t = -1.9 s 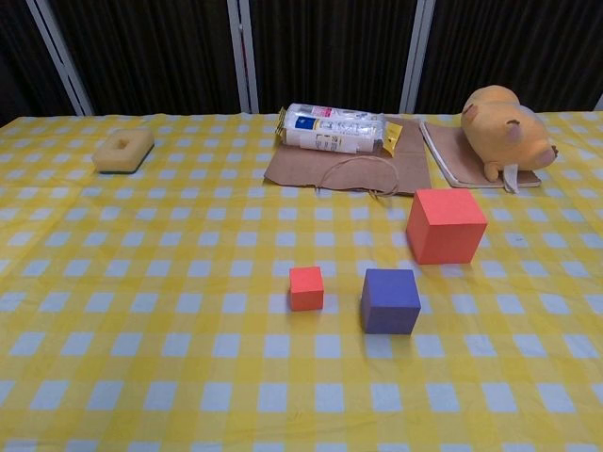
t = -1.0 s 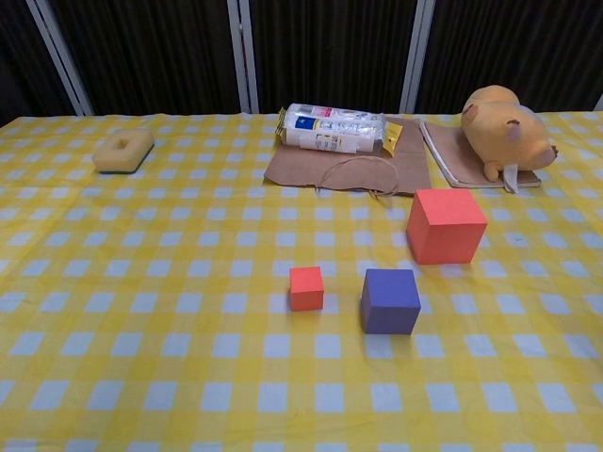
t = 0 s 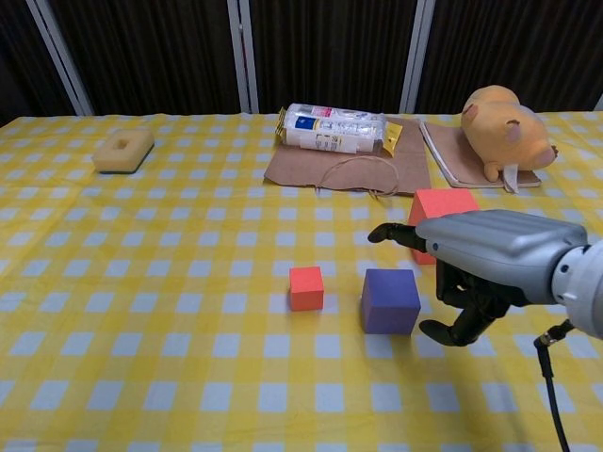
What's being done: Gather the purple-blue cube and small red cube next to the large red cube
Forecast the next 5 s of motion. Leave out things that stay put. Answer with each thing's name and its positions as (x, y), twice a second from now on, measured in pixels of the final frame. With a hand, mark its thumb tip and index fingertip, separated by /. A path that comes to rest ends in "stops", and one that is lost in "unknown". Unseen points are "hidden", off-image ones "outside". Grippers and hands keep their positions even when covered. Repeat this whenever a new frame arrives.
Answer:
purple-blue cube: (390, 301) (390, 301) (390, 302) (392, 309) (384, 307) (373, 245) (372, 231) (377, 229) (384, 229) (380, 233) (379, 234)
right robot hand: (421, 326)/(370, 238) (410, 332)/(368, 256) (395, 334)/(363, 272) (397, 330)/(375, 282) (388, 323)/(371, 278) (374, 259)/(363, 218) (370, 244)/(363, 206) (376, 241)/(368, 205) (384, 240)/(375, 203) (382, 242)/(368, 195) (367, 244)/(348, 189)

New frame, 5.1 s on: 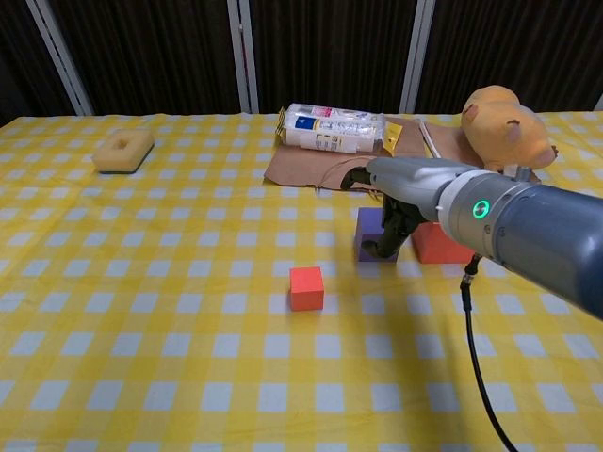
purple-blue cube: (379, 234) hidden (379, 234) (383, 234) (397, 230) (408, 229) hidden hidden (410, 229) stops
small red cube: (306, 288) (306, 288) (306, 288) (306, 288) (306, 288) (306, 288) (306, 288) (306, 288) (307, 289) (309, 295) (312, 305)
right robot hand: (364, 245)/(344, 187) (337, 283)/(314, 223) (359, 285)/(337, 227) (378, 287)/(356, 231) (394, 282)/(372, 227) (406, 282)/(384, 228) (372, 278)/(347, 216) (336, 306)/(307, 233) (321, 320)/(302, 262) (317, 323)/(303, 276) (314, 321)/(304, 286)

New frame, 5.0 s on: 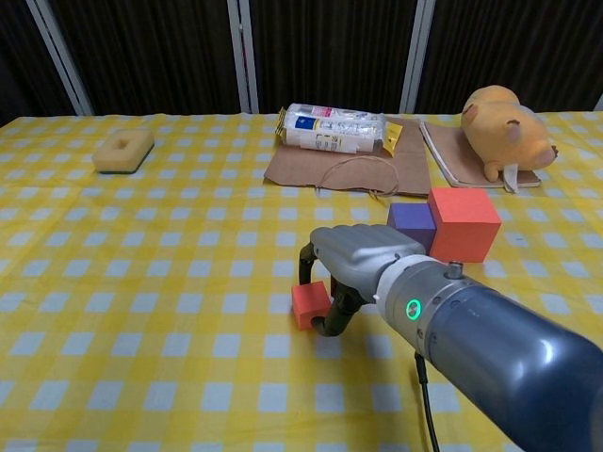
small red cube: (312, 305) (311, 307) (309, 301) (337, 245) (358, 226) (361, 228) (365, 231) (359, 233) (359, 233) hidden (361, 232)
right robot hand: (314, 321)/(304, 285) (312, 326)/(301, 288) (308, 314)/(301, 282) (334, 256)/(330, 228) (355, 237)/(352, 209) (359, 238)/(357, 211) (363, 239)/(360, 212) (361, 242)/(353, 203) (339, 255)/(327, 202) (330, 274)/(316, 221) (348, 284)/(335, 234)

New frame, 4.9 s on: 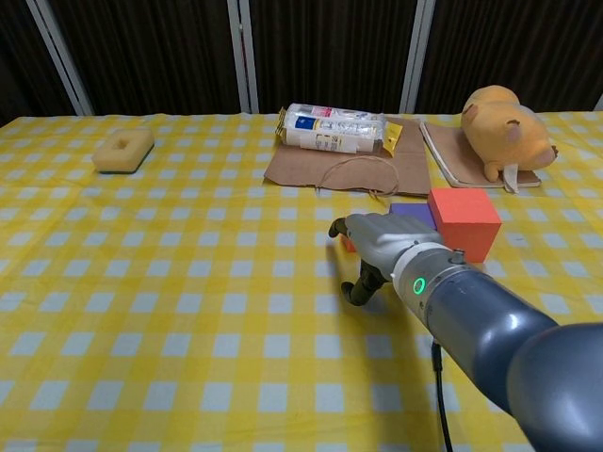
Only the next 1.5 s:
purple-blue cube: (410, 229) (411, 229) hidden (425, 229)
small red cube: (359, 233) (373, 230) (384, 229) hidden
large red cube: (460, 224) (461, 224) (472, 225) (475, 225)
right robot hand: (345, 285)/(333, 235) (365, 278)/(353, 228) (379, 275)/(367, 225) (346, 275)/(332, 220)

